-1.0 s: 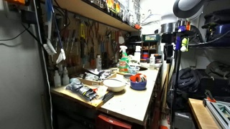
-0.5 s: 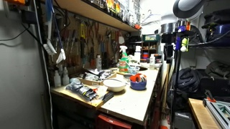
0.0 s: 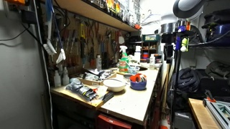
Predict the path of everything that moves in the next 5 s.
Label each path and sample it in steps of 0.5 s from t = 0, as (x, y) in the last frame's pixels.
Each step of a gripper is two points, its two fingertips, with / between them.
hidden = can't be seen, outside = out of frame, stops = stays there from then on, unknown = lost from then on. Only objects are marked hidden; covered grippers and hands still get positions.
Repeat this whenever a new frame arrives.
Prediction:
orange tape dispenser: (138, 79) (138, 79) (138, 79) (138, 79) (138, 79) (138, 79) (138, 78) (139, 75) (144, 67) (153, 63) (155, 66)
gripper: (166, 61)/(168, 64) (159, 59)/(158, 60) (148, 65)/(142, 63) (149, 72)/(141, 70) (151, 75)/(143, 74) (148, 78)/(139, 77) (144, 79)/(136, 78) (143, 79)/(136, 78) (149, 67)/(143, 66) (159, 63)/(152, 62) (159, 66)/(152, 66)

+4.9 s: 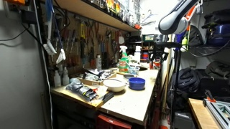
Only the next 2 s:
orange tape dispenser: (155, 66) (152, 67) (148, 68) (149, 71) (149, 73)
gripper: (160, 66)/(152, 66) (156, 68)/(149, 67) (152, 69)/(145, 69) (153, 72)/(144, 72) (158, 62)/(147, 62)

